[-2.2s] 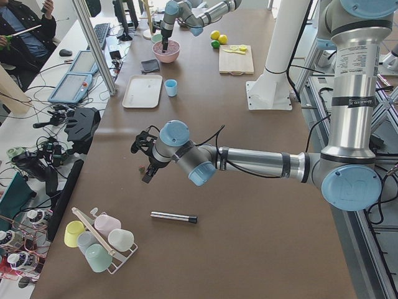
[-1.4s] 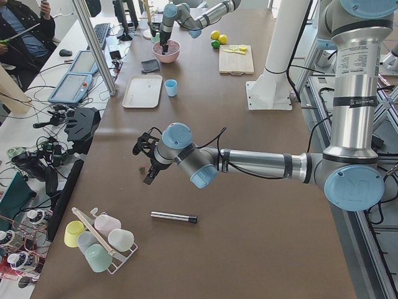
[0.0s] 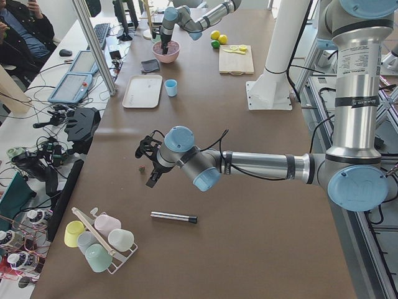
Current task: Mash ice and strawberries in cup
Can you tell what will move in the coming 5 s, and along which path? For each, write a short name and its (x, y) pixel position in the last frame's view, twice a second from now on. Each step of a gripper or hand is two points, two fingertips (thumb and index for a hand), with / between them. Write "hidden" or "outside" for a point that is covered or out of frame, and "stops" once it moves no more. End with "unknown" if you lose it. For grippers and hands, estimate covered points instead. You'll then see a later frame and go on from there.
clear ice cube: (160, 52) (160, 52) (160, 52) (160, 52) (160, 52) (160, 52) (160, 52) (160, 52) (160, 51) (158, 47) (157, 43)
hand on the left: (7, 27)/(5, 31) (5, 30)/(5, 35) (5, 32)/(7, 37) (9, 33)/(11, 39) (12, 34)/(15, 40) stops
robot's right gripper: (163, 55)/(162, 47) (163, 52)/(163, 52) (162, 51)/(162, 51) (161, 49)/(161, 48) (159, 49)/(160, 42) (159, 51)/(160, 42) (159, 52)/(160, 43) (159, 52)/(161, 44) (160, 51)/(160, 48) (160, 50)/(160, 48) (157, 44)/(157, 42)

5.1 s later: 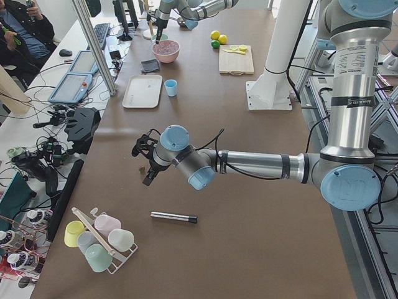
clear ice cube: (157, 43) (158, 53) (159, 62) (160, 70) (164, 73) (169, 76) (172, 78) hidden hidden hidden hidden
robot's left gripper: (147, 181)/(158, 164) (146, 174)/(156, 157) (144, 170)/(154, 153) (143, 170)/(153, 153) (143, 172)/(153, 155) (144, 172)/(154, 155) (145, 172)/(155, 155) (145, 173)/(155, 155) (145, 173)/(155, 155) (145, 170)/(155, 153) (140, 163)/(151, 146)
robot's right gripper: (157, 43)/(157, 41) (151, 43)/(151, 41) (155, 58)/(155, 56) (160, 72)/(159, 70) (164, 77)/(163, 76) (169, 79)/(168, 78) (171, 78)/(170, 77) (172, 79)/(171, 78) (172, 80)/(171, 78) (172, 78)/(168, 71) (163, 61)/(160, 55)

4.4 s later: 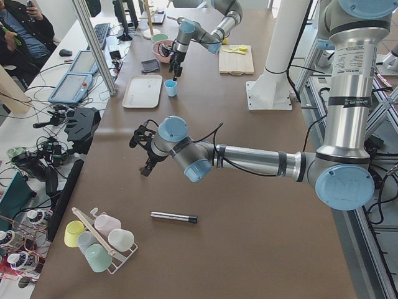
robot's left gripper: (145, 172)/(155, 154) (142, 165)/(153, 148) (134, 154)/(145, 138) (130, 157)/(140, 142) (136, 164)/(145, 149) (137, 169)/(146, 155) (134, 172)/(142, 158) (136, 171)/(144, 158) (139, 173)/(147, 161) (140, 174)/(146, 164) (141, 173)/(144, 167)
robot's right gripper: (173, 80)/(170, 73) (165, 67)/(162, 60) (160, 38)/(159, 33) (168, 16)/(167, 12) (174, 9)/(173, 5) (178, 6)/(176, 1) (179, 5)/outside (180, 4)/outside (180, 2)/outside stops

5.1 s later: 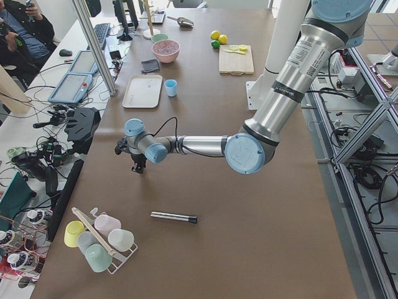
small red strawberry: (139, 169) (134, 145) (129, 120) (137, 105) (149, 92) (159, 84) (166, 84) (170, 84) hidden hidden hidden
hand on the left: (16, 34)/(17, 40) (19, 29)/(21, 34) (22, 24)/(26, 28) (23, 23)/(27, 27) (23, 23)/(28, 27) (23, 23)/(27, 28) (21, 24)/(26, 28) stops
robot's left gripper: (141, 173)/(144, 167) (133, 159)/(136, 154) (129, 125)/(133, 120) (141, 98)/(144, 94) (152, 89)/(155, 85) (162, 84)/(165, 80) (168, 84)/(171, 80) (170, 82)/(173, 79) (165, 83)/(170, 76) (149, 87)/(156, 77) (132, 108)/(140, 95)

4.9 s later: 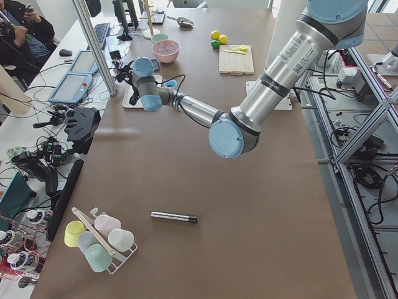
steel muddler with black tip: (174, 217) (174, 217) (174, 217) (174, 217) (174, 217) (174, 217) (174, 217) (174, 217) (174, 217) (173, 215) (158, 192)
robot's left gripper: (134, 104)/(142, 91) (126, 132)/(133, 116) (125, 159)/(133, 142) (128, 187)/(138, 170) (139, 202)/(148, 185) (151, 222)/(158, 204) (153, 222)/(160, 206) (156, 217)/(162, 203) (159, 219)/(164, 206) (160, 217)/(163, 209) (148, 203)/(150, 198)

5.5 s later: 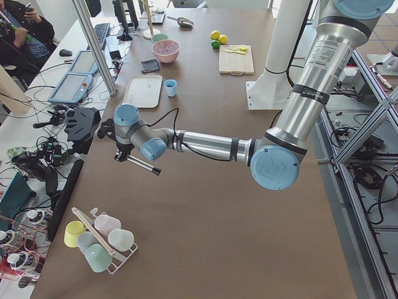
steel muddler with black tip: (139, 163) (139, 125) (144, 93) (157, 71) (159, 63) (157, 60) (154, 57) (157, 61) (160, 64) (161, 66) (162, 68)
robot's left gripper: (125, 160)/(128, 155) (119, 111)/(122, 107) (135, 85)/(138, 82) (152, 63)/(155, 60) (150, 52)/(153, 49) (148, 51)/(151, 48) (145, 49)/(148, 46) (148, 54)/(151, 51) (153, 57)/(156, 54) (153, 59)/(156, 56) (152, 63)/(155, 60)

